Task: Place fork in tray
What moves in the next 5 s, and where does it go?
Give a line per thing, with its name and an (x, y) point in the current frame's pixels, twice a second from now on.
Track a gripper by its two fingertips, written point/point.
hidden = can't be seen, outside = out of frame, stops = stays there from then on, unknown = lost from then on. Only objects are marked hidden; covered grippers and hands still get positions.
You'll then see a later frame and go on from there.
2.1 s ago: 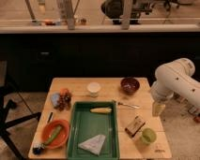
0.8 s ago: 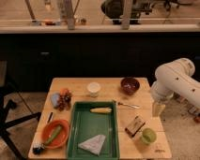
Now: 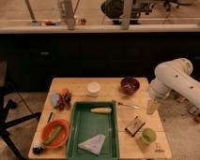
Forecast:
robot's right gripper: (148, 114)/(146, 92) (144, 112)/(144, 91) (141, 112)/(142, 92) (138, 113)/(141, 94) (136, 114)/(139, 96) (134, 116)/(137, 98) (132, 118)/(135, 100) (132, 118)/(135, 101) (128, 116)/(130, 98) (127, 115)/(126, 98) (128, 114)/(125, 98)

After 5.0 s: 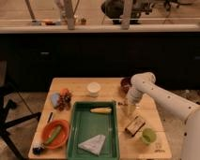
silver fork: (126, 105) (126, 105) (127, 106) (127, 107) (128, 105) (130, 104) (132, 110) stops
robot's right gripper: (128, 114)/(125, 98) (127, 115)/(124, 100) (126, 110)/(125, 105) (126, 108)/(126, 106) (128, 105)/(128, 103) (130, 102)/(130, 100) (129, 100)/(129, 99) (129, 98)/(128, 94) (131, 110)/(127, 94) (131, 114)/(126, 97) (131, 116)/(127, 99)

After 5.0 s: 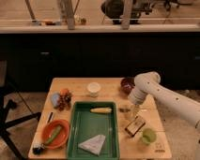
silver fork: (132, 110) (132, 110) (132, 110) (133, 110) (134, 112) (133, 111) (132, 105) (126, 103) (118, 101) (111, 103) (102, 112)
robot's right gripper: (131, 116)/(127, 99) (131, 118)/(130, 101) (133, 121)/(132, 104) (134, 118)/(133, 110) (135, 115)/(134, 114) (135, 114)/(135, 113) (133, 106)/(133, 105) (131, 101)/(131, 100) (124, 99)/(124, 98) (110, 103)/(110, 102) (99, 113)/(99, 112)

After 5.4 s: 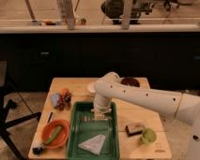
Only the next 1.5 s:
silver fork: (96, 119) (93, 122) (89, 126) (89, 128)
robot's right gripper: (96, 119)/(95, 117) (93, 122)/(93, 120) (91, 125)/(91, 124) (90, 126)/(89, 125)

